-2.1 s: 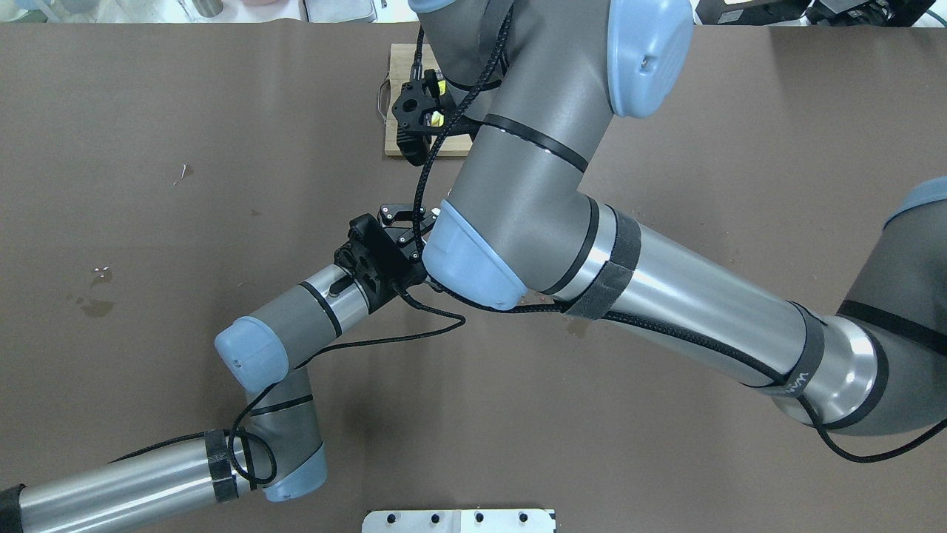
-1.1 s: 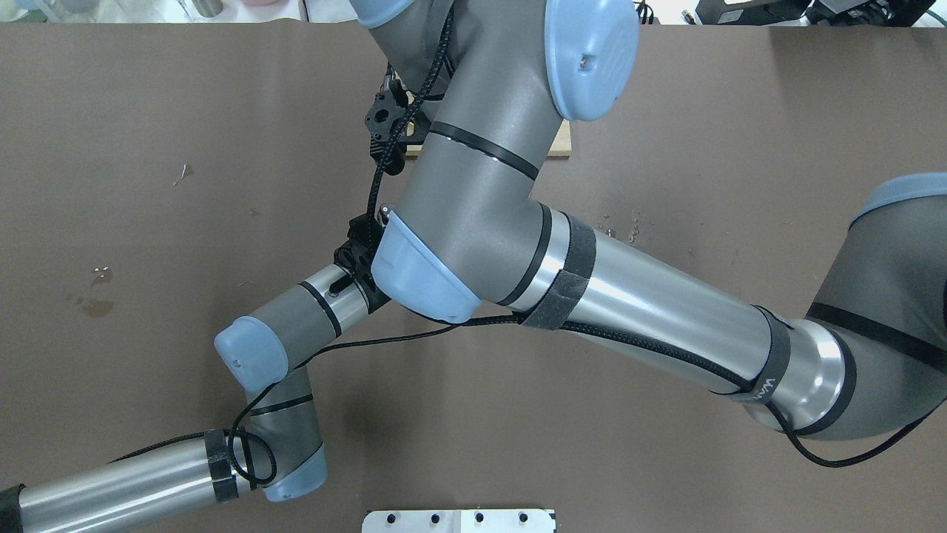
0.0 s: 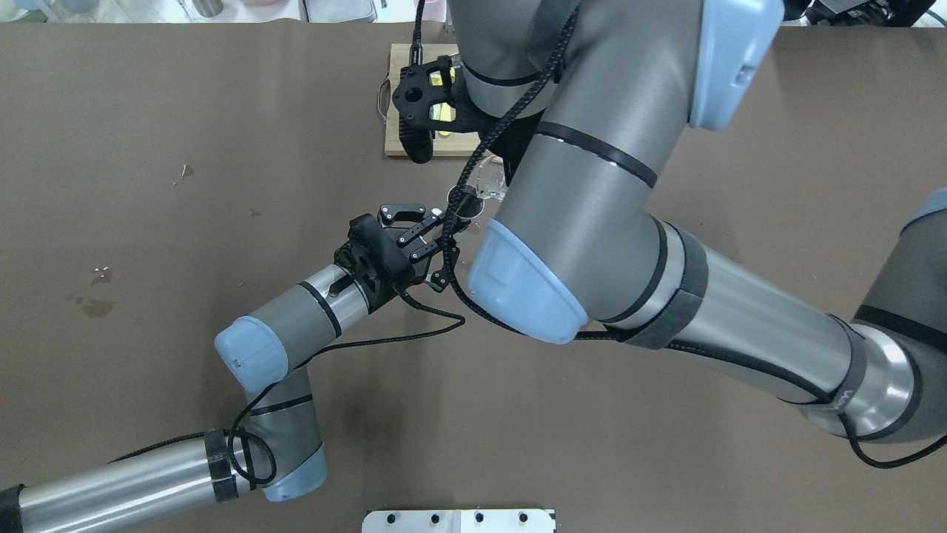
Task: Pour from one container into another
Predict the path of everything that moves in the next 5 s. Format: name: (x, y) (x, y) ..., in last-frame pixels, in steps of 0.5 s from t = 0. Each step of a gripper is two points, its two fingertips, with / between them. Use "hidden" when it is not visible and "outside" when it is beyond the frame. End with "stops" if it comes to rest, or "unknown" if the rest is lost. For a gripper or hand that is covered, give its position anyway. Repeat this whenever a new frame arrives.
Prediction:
steel jigger: (462, 209) (462, 209) (422, 197) (377, 184) (307, 185) (225, 192) (167, 198) (154, 188) (146, 182) (137, 194) (130, 199)
small clear glass cup: (482, 185) (536, 164) (548, 151) (555, 139) (580, 116) (614, 89) (642, 102) (685, 132) (717, 166) (707, 209) (708, 229)
robot's left gripper: (461, 209)/(470, 220) (459, 206)/(468, 217) (448, 186)/(457, 197) (392, 178)/(402, 189) (302, 182)/(312, 193) (233, 183)/(244, 194) (172, 190)/(184, 200) (163, 182)/(174, 191) (152, 177)/(164, 183) (140, 188)/(153, 191) (130, 189)/(144, 190)
robot's right gripper: (526, 211)/(523, 176) (562, 197)/(559, 161) (579, 184)/(576, 148) (564, 174)/(564, 139) (574, 142)/(579, 109) (601, 123)/(607, 90) (625, 130)/(632, 100) (672, 156)/(679, 128) (703, 180)/(713, 153) (688, 224)/(699, 200) (690, 248)/(699, 224)

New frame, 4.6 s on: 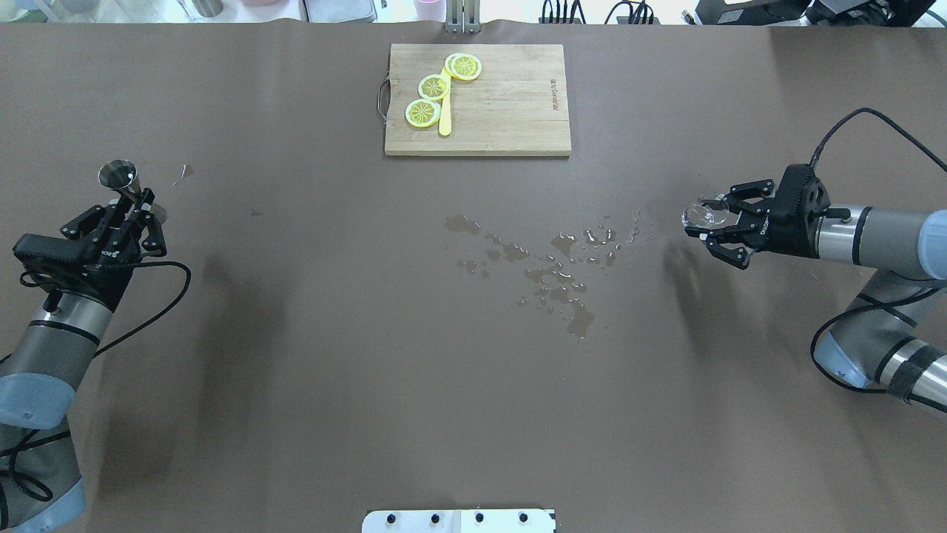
steel jigger: (136, 195) (129, 200) (123, 205) (123, 219) (123, 225) stops
small clear glass cup: (706, 216) (709, 231) (712, 246) (715, 249) (718, 253) (718, 253) (710, 241) stops
robot's left gripper: (138, 189)/(152, 191) (129, 190)/(143, 191) (125, 200)/(138, 199) (124, 215)/(137, 213) (122, 219)/(135, 217) (119, 221)/(139, 217) (102, 231)/(156, 222) (86, 243)/(146, 235) (47, 249)/(112, 242) (40, 245)/(114, 247) (80, 216)/(155, 232)
robot's right gripper: (687, 228)/(698, 204) (691, 251)/(700, 228) (698, 257)/(706, 234) (701, 259)/(708, 235) (707, 264)/(712, 239) (704, 260)/(707, 235) (702, 268)/(710, 221) (702, 266)/(710, 219) (705, 257)/(714, 210) (710, 245)/(719, 199) (717, 220)/(727, 175)

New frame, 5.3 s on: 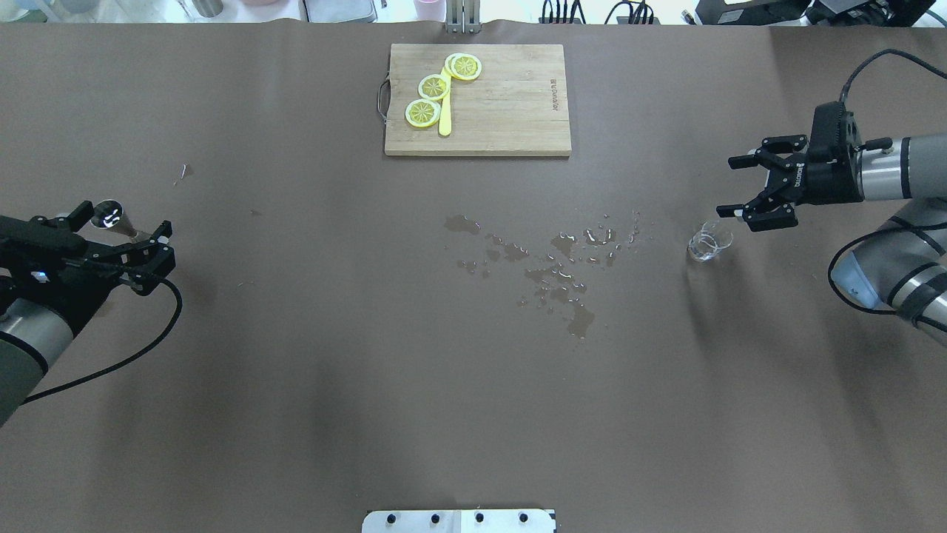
robot's left gripper: (110, 186)/(181, 207) (103, 114)/(167, 152) (9, 114)/(72, 141) outside outside outside outside outside outside outside outside
robot's right gripper: (716, 194)/(729, 151) (714, 160)/(734, 122) (721, 146)/(747, 117) (747, 138)/(783, 118) (806, 137)/(854, 129) (858, 141)/(914, 139) (906, 147)/outside outside outside outside outside

